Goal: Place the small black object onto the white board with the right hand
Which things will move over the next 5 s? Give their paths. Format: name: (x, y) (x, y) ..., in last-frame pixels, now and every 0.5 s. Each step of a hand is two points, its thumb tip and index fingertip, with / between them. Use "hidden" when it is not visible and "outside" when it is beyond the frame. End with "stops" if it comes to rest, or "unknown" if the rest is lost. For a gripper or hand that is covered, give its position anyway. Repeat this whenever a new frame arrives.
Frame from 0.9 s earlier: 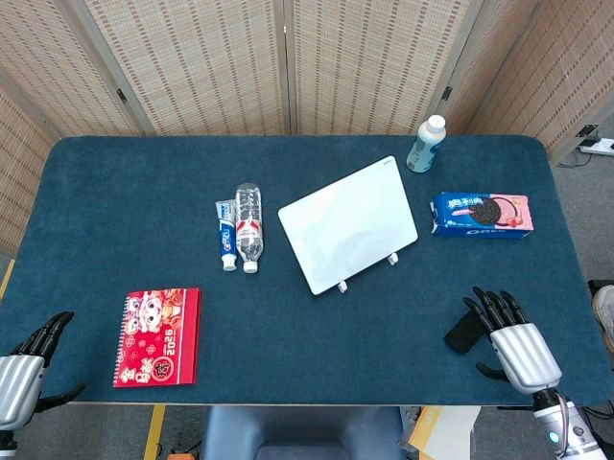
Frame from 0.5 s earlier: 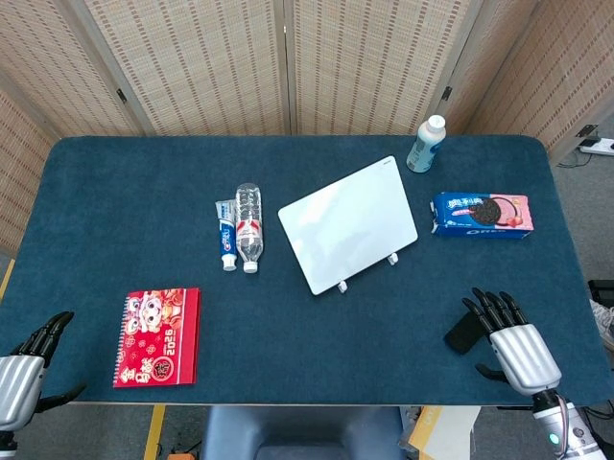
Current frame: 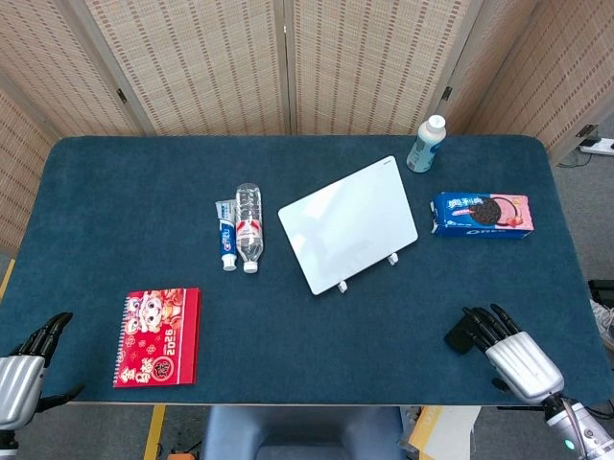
small black eraser: (468, 331) (468, 331) (468, 331) (468, 331) (468, 331) (467, 325) (448, 295) (368, 246) (358, 234) stops
left robot hand: (84, 385)/(72, 313) (89, 385)/(80, 315) (87, 385)/(75, 315) (83, 385)/(69, 314) (79, 386)/(64, 314) (78, 386)/(62, 314) (81, 388)/(65, 315) (71, 387)/(47, 314) (63, 385)/(32, 313) (65, 387)/(36, 315) (67, 389)/(40, 317)
right robot hand: (493, 380)/(462, 320) (503, 357)/(478, 312) (489, 343)/(467, 305) (476, 335)/(459, 309) (474, 336)/(458, 309) (474, 332)/(457, 301) (457, 304)/(444, 271) (379, 257)/(366, 224) (369, 246)/(353, 214) (377, 265)/(357, 220) (421, 302)/(404, 244)

